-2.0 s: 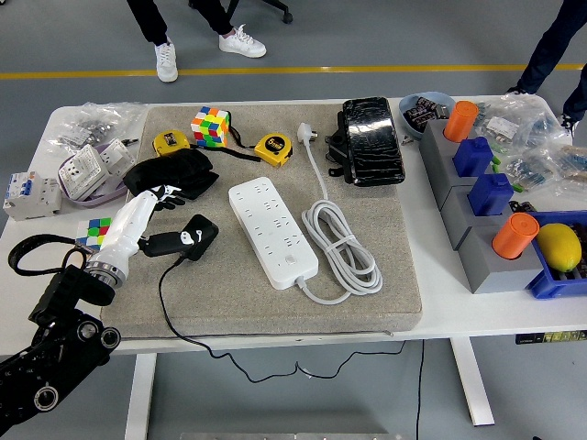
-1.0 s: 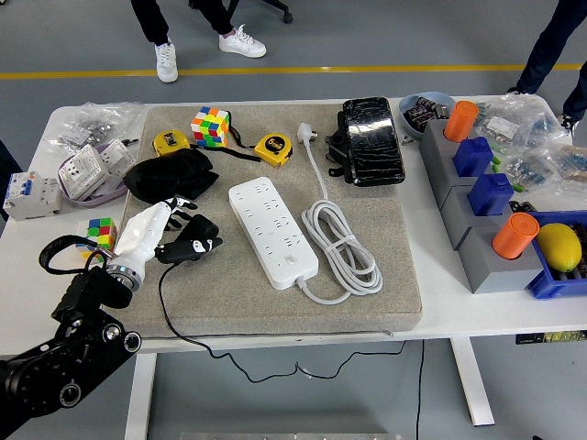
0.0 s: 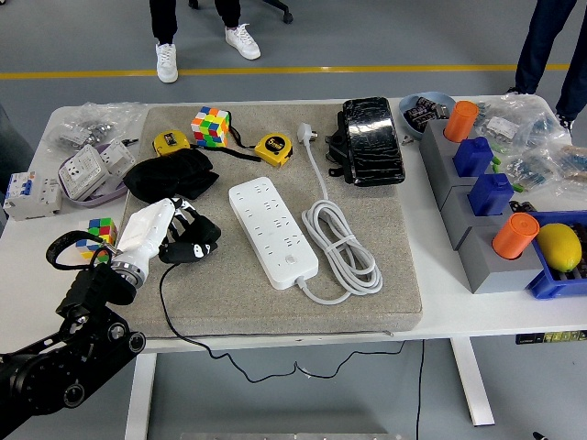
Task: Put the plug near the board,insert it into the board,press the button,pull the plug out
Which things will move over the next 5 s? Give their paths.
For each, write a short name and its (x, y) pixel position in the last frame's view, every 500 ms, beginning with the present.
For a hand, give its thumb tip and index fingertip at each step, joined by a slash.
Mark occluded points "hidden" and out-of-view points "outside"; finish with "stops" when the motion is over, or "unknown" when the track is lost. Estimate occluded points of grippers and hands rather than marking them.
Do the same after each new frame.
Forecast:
black power adapter plug: (199, 237) (215, 229) (238, 225) (249, 228) (248, 230) (244, 231) (240, 234) stops
left robot hand: (217, 246)/(199, 217) (232, 239)/(215, 207) (253, 236)/(243, 203) (263, 240)/(254, 206) (261, 242)/(252, 209) (257, 242)/(249, 210) (251, 246)/(246, 212) (251, 247)/(245, 214) (249, 248)/(239, 214) (258, 241)/(246, 209) (249, 232)/(242, 186)
human hand: outside (17, 64)/(28, 75) (126, 126)/(154, 122) (198, 194)/(250, 170) (216, 199)/(266, 175) (221, 202)/(267, 177) (227, 205)/(269, 177) stops

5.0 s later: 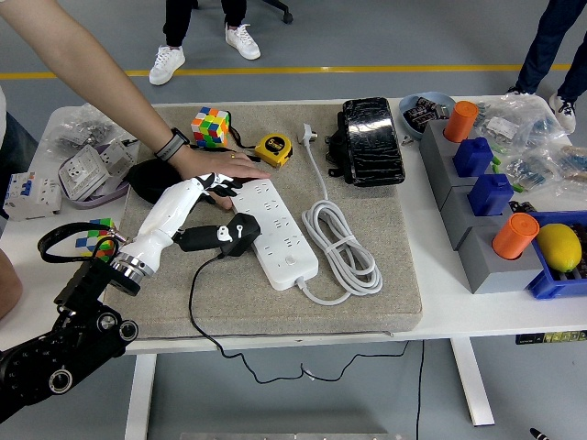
left robot hand: (249, 232)/(242, 186) (250, 262)/(238, 220) (249, 260)/(236, 223) (255, 256)/(243, 218) (265, 255)/(253, 216) (269, 251)/(257, 213) (274, 234)/(266, 200) (285, 230)/(276, 201) (281, 268)/(284, 236) (281, 285)/(295, 250) (281, 297)/(296, 259)

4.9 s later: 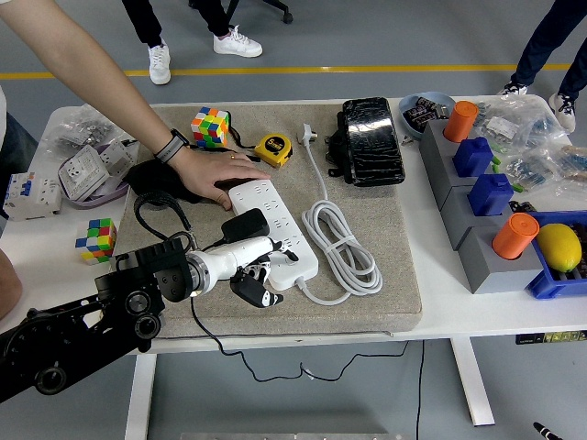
left robot hand: (283, 298)/(297, 259) (277, 293)/(293, 259) (277, 296)/(292, 259) (290, 254)/(299, 223) (274, 208)/(269, 189) (248, 186)/(240, 170) (245, 181)/(238, 167) (252, 180)/(245, 164) (273, 193)/(265, 169) (283, 242)/(286, 210) (278, 282)/(290, 245)

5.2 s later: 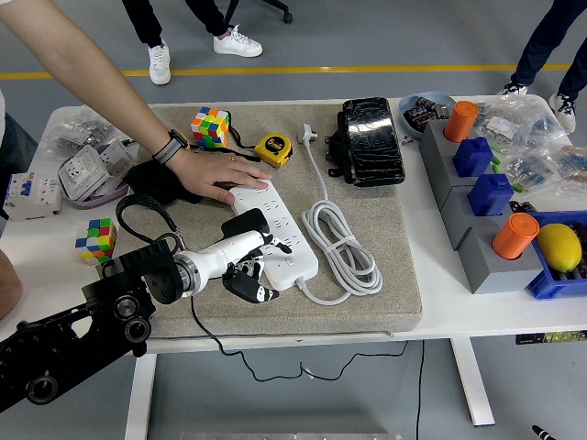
black power adapter plug: (245, 228) (245, 228) (245, 228) (245, 228) (245, 228) (245, 228) (245, 228) (245, 228) (245, 228) (246, 221) (221, 224)
left robot hand: (278, 293)/(291, 252) (281, 300)/(295, 261) (280, 300)/(293, 261) (282, 288)/(292, 248) (292, 236)/(291, 202) (277, 233)/(270, 193) (263, 241)/(254, 201) (259, 243)/(248, 205) (259, 242)/(249, 208) (261, 234)/(249, 201) (237, 235)/(224, 204)

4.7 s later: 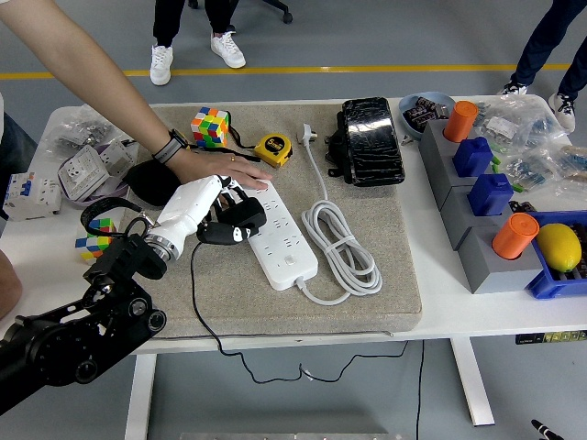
black power adapter plug: (242, 218) (206, 227) (206, 231) stops
left robot hand: (258, 230)/(247, 198) (223, 238)/(209, 208) (221, 242)/(208, 212) (227, 227)/(199, 184) (205, 186)/(176, 159) (130, 148)/(122, 138) (121, 140)/(113, 131) (121, 139)/(114, 131) (119, 137)/(114, 132) stops
human hand: (233, 202)/(267, 187) (232, 202)/(267, 186) (50, 82)/(48, 96) (0, 67)/(5, 70) outside outside outside outside outside outside outside

